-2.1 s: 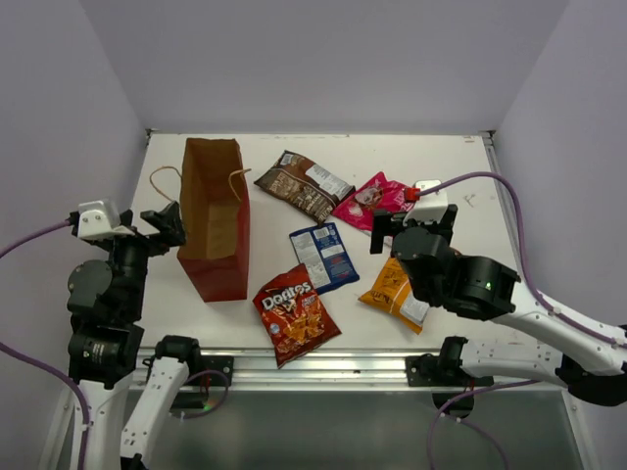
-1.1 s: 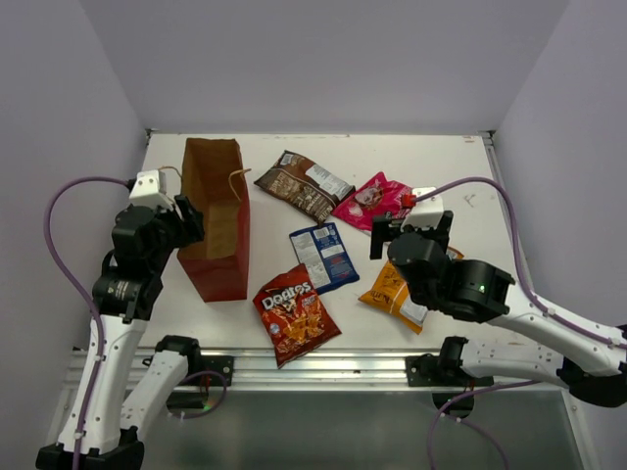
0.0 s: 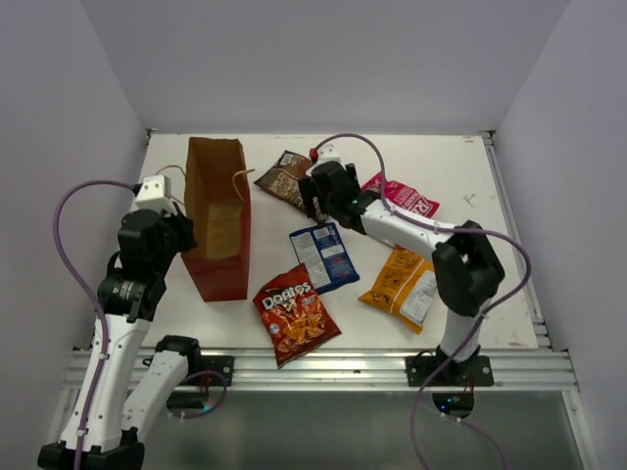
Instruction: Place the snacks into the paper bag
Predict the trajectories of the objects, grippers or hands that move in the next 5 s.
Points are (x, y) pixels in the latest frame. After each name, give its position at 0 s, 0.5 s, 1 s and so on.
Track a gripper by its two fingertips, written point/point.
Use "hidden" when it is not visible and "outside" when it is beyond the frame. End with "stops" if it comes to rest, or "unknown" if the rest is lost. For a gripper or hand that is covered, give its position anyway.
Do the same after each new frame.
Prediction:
brown chip bag: (305, 185) (305, 185) (305, 186) (309, 184) (313, 144) (277, 99) (203, 108) (151, 120) (158, 149) (172, 170) (184, 181)
robot's right gripper: (314, 202)/(345, 192) (287, 179)/(314, 168) (302, 189)/(320, 181) (319, 187)/(320, 187) (335, 139)/(335, 139) (297, 81)/(297, 81) (224, 107)/(224, 107) (176, 111)/(176, 110) (182, 147)/(182, 147) (190, 175)/(191, 176) (188, 166)/(191, 165)

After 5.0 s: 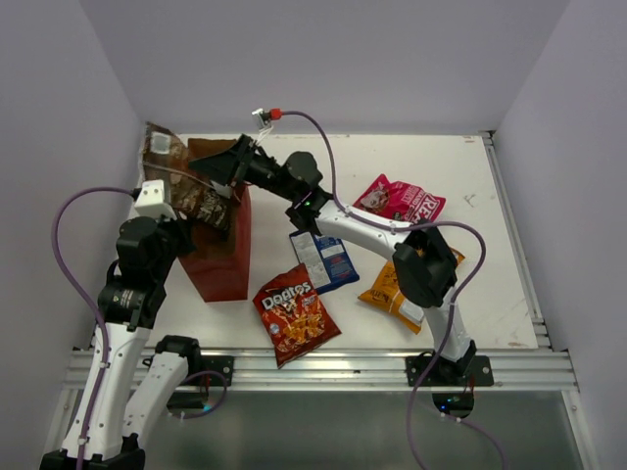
brown chip bag: (184, 181) (232, 226) stops
pink snack bag: (392, 210) (392, 210) (392, 210) (392, 210) (392, 208) (385, 172) (361, 121) (261, 118) (216, 118) (200, 140) (179, 149)
robot's right gripper: (188, 166)/(191, 165) (194, 169)/(200, 166) (320, 184)/(351, 179) (384, 198)/(416, 198) (390, 194)/(413, 192) (399, 186)/(399, 186) (378, 97)/(379, 97) (257, 106)/(257, 106) (224, 101)/(224, 101) (203, 126)/(203, 126) (183, 133)/(183, 133)

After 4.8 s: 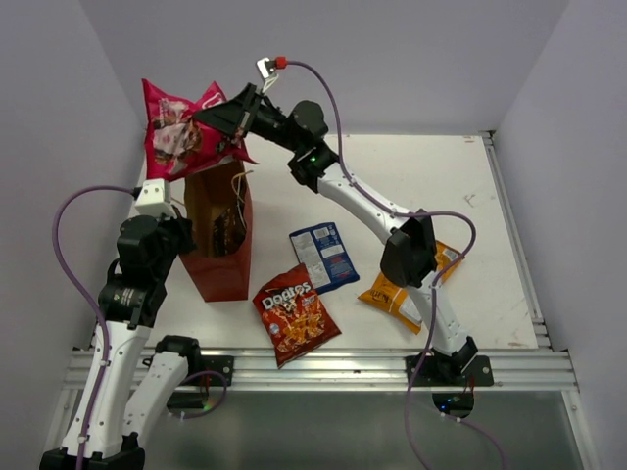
pink snack bag: (189, 132) (175, 162) (183, 177) (191, 189) (200, 196) (209, 198) (214, 199) (214, 201) (210, 201) stops
red Doritos bag: (295, 314) (295, 314) (295, 314) (295, 314) (295, 314) (295, 314) (295, 314) (295, 314) (295, 314) (296, 314) (287, 226)
robot's left gripper: (191, 220)/(191, 220) (192, 221)/(192, 221) (191, 222)/(191, 222) (191, 222)/(191, 222) (189, 222)/(189, 222) (189, 222)/(189, 222) (182, 222)/(182, 222) (182, 218)/(182, 218) (176, 219)/(176, 219) stops
robot's right gripper: (193, 117)/(193, 117) (171, 163)/(171, 163) (187, 183)/(187, 183) (204, 191)/(204, 191) (209, 196)/(221, 192) (227, 165)/(237, 156) (260, 194)/(273, 188) (298, 235)/(314, 229) (309, 287)/(325, 282) (306, 300)/(316, 296) (302, 245)/(302, 245)

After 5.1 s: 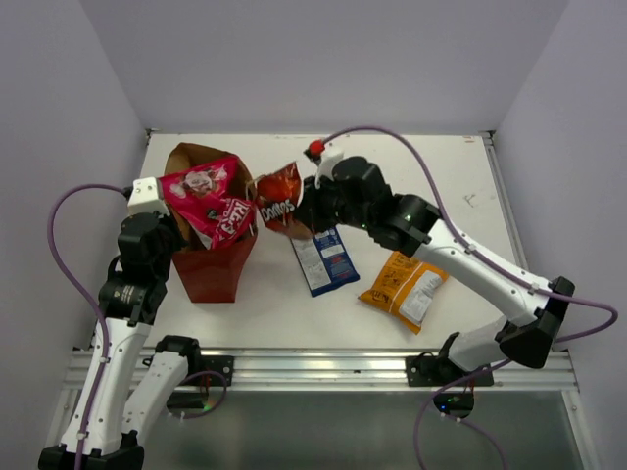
pink snack bag: (208, 201) (208, 202) (208, 202) (204, 199) (200, 200) (221, 190) stops
red Doritos bag: (284, 203) (252, 175) (231, 160) (212, 220) (208, 225) stops
robot's right gripper: (295, 214)/(295, 214) (262, 166)/(262, 166) (241, 157)/(241, 157) (215, 224)/(215, 224) (208, 238)/(208, 238) (201, 254)/(211, 243) (240, 186)/(272, 158) (327, 226)/(357, 214) (326, 238)/(351, 230) (325, 248)/(348, 241) (335, 251)/(339, 250)

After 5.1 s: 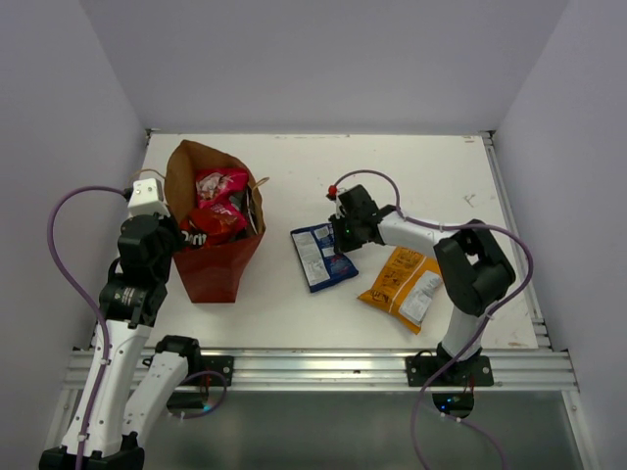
blue snack bag: (323, 257) (337, 203) (275, 106) (223, 154) (203, 201) (212, 209) (212, 210) (214, 210) stops
robot's right gripper: (336, 251)/(337, 251) (348, 196)/(348, 196) (295, 102)/(295, 102) (237, 150)/(237, 150) (216, 198)/(216, 198) (214, 209)/(233, 197) (270, 159)/(305, 140) (348, 251)/(380, 241) (368, 288)/(398, 280) (386, 301)/(387, 300) (379, 287)/(379, 287)

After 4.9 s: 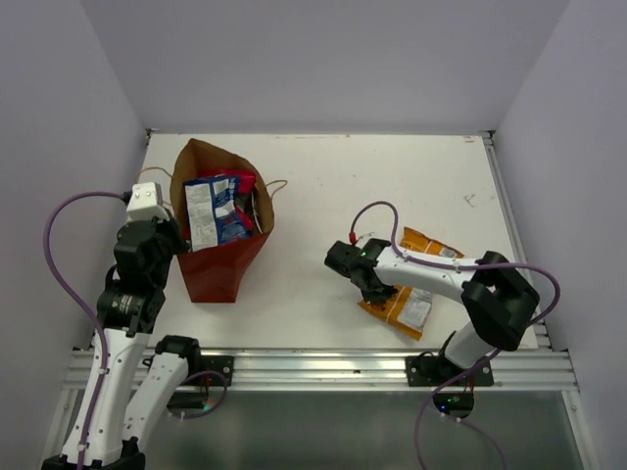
orange chip bag: (411, 282) (370, 283) (369, 283) (368, 283) (367, 283) (367, 284) (362, 278) (318, 250) (275, 178) (241, 155) (181, 155)
robot's right gripper: (384, 297)/(384, 297) (358, 231)/(358, 231) (337, 287)/(363, 275) (317, 297)/(342, 284) (316, 314)/(339, 298) (333, 309)/(337, 306) (336, 296)/(336, 296) (322, 229)/(322, 229) (272, 145)/(272, 145) (221, 116)/(221, 116) (187, 127)/(187, 127)

